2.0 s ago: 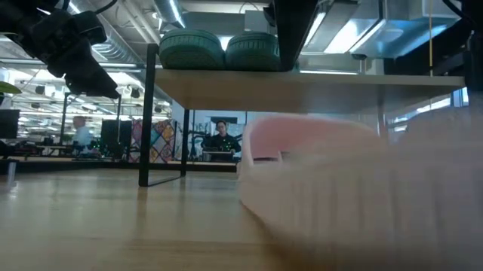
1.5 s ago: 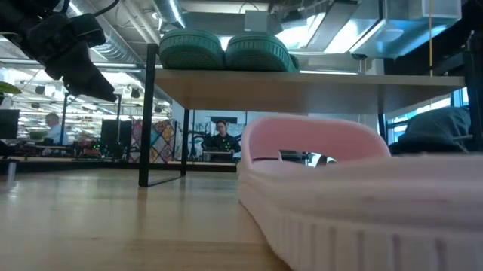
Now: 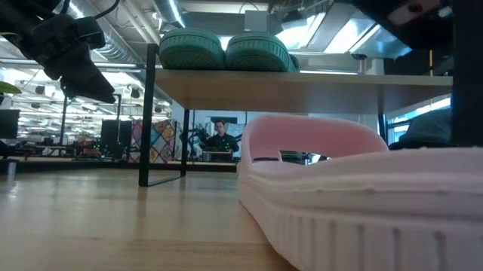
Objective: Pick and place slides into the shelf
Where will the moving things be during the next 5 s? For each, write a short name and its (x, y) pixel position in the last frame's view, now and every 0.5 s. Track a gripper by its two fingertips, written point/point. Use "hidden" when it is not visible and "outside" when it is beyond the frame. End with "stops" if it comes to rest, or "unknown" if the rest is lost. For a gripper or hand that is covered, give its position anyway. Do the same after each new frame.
pink slide: (366, 196) (358, 197) (300, 177) (285, 169) (276, 165) (295, 168) (305, 169) stops
green slide: (192, 50) (192, 50) (192, 50) (192, 50) (192, 50) (196, 50) (200, 50) stops
green slide: (260, 53) (260, 53) (260, 53) (260, 53) (260, 53) (264, 53) (268, 53) stops
black slide: hidden (392, 170) (386, 170) (364, 169) (364, 169) (369, 169) (373, 169) stops
robot's left gripper: (115, 102)/(114, 94) (114, 102)/(113, 95) (114, 102)/(113, 95) (114, 103)/(113, 95) (107, 110)/(105, 104) stops
robot's right gripper: outside outside (314, 169)/(313, 168) (293, 161)/(293, 160) (261, 149)/(261, 149) (313, 170)/(313, 170) (344, 170)/(342, 167) (340, 169)/(332, 156) (296, 50)/(292, 55) outside outside

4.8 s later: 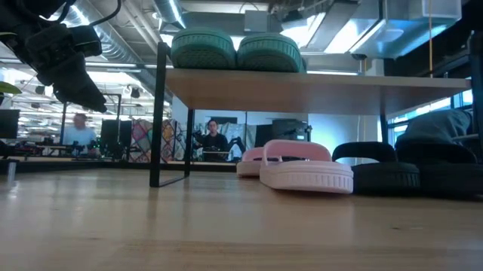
pink slide: (261, 163) (261, 163) (261, 163) (261, 163) (261, 163) (261, 163) (261, 162) (260, 162) (259, 161) (256, 163) (245, 137)
robot's left gripper: (106, 111)/(105, 105) (108, 111)/(108, 105) (113, 107)/(118, 100) (113, 104)/(120, 99) (113, 103)/(121, 98) (113, 104)/(121, 98) (113, 104)/(121, 98) (113, 103)/(121, 98) (111, 106)/(118, 101) (110, 105)/(118, 101) (105, 106)/(114, 103)
robot's right gripper: outside (275, 3)/(279, 9) (285, 58)/(288, 62) (270, 104)/(272, 108) (265, 130)/(267, 133) (266, 150)/(268, 151) (268, 151)/(270, 153) (268, 156)/(270, 158) (268, 158)/(268, 159) (266, 154)/(267, 154) (261, 107)/(261, 107)

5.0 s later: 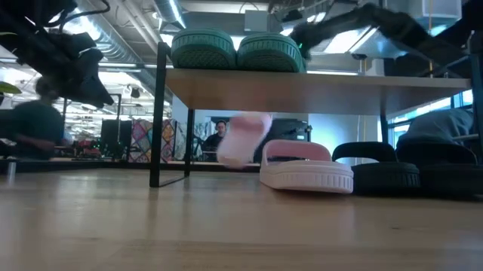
pink slide: (245, 137) hidden hidden hidden (117, 120) (123, 145) (126, 169) (127, 183) stops
robot's left gripper: (105, 106)/(114, 103) (100, 109)/(108, 108) (103, 115)/(108, 112) (105, 114)/(107, 110) (104, 115)/(106, 110) (103, 116)/(105, 111) (103, 116)/(105, 111) (125, 32)/(113, 12) outside outside outside
robot's right gripper: (261, 107)/(261, 107) outside outside outside (223, 0)/(223, 2) (220, 73)/(221, 73) (219, 86)/(225, 85) outside outside outside outside

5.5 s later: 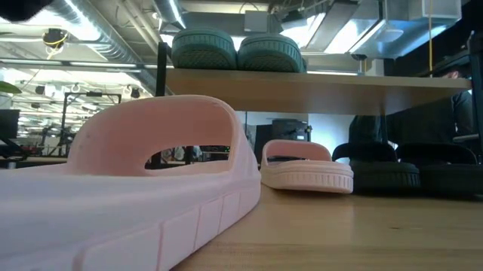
pink slide: (127, 183) (125, 183) (123, 182) (122, 182) (122, 182) (127, 185) (128, 194) (138, 189) (148, 183) (185, 176) (208, 172)
robot's left gripper: outside outside outside outside outside outside outside (68, 227)/(68, 227) (96, 213)/(96, 213) (172, 198)/(172, 198) (176, 197)/(176, 197)

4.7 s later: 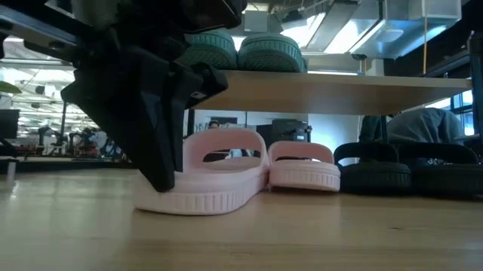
pink slide: (202, 173) (212, 171) (223, 169) (224, 167) (212, 165) (208, 165) stops
robot's left gripper: (175, 199)/(175, 199) (166, 199)/(166, 199) (210, 187)/(210, 187) (226, 175)/(226, 175) (216, 171)/(216, 171) (212, 171)/(211, 174) (222, 158)/(219, 165) (219, 138)/(215, 144) outside outside outside

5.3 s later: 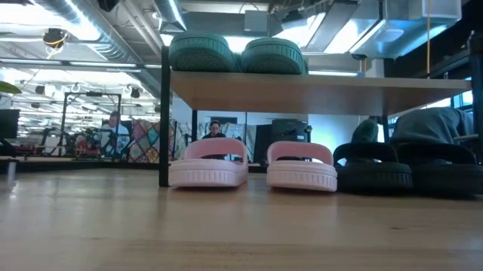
pink slide: (302, 167) (302, 167) (302, 167) (302, 167) (302, 167) (302, 167) (299, 167) (296, 167) (294, 167) stops
green slide: (203, 53) (203, 53) (203, 53) (203, 53) (203, 53) (203, 53) (198, 51) (193, 50) (188, 49) stops
green slide: (274, 56) (274, 56) (274, 56) (274, 56) (274, 56) (274, 56) (270, 55) (266, 54) (262, 53) stops
black slide: (372, 169) (372, 169) (372, 169) (372, 169) (372, 169) (372, 169) (369, 169) (367, 169) (364, 169) stops
robot's left gripper: outside (164, 4)/outside (172, 18)/(175, 4) (175, 23)/(179, 11) (176, 25)/(180, 13) (176, 25)/(180, 13) (176, 26)/(180, 13) (176, 26)/(180, 13) (176, 26)/(179, 13) (174, 29)/(178, 16) (174, 29)/(177, 17)
robot's right gripper: outside (342, 59)/(347, 61) (385, 103)/(392, 103) (412, 125)/(423, 125) (414, 133)/(425, 134) (436, 162)/(449, 162) (438, 173)/(451, 174) (432, 170)/(445, 170) (425, 169)/(438, 170) (436, 168)/(449, 168) (470, 139)/(481, 135)

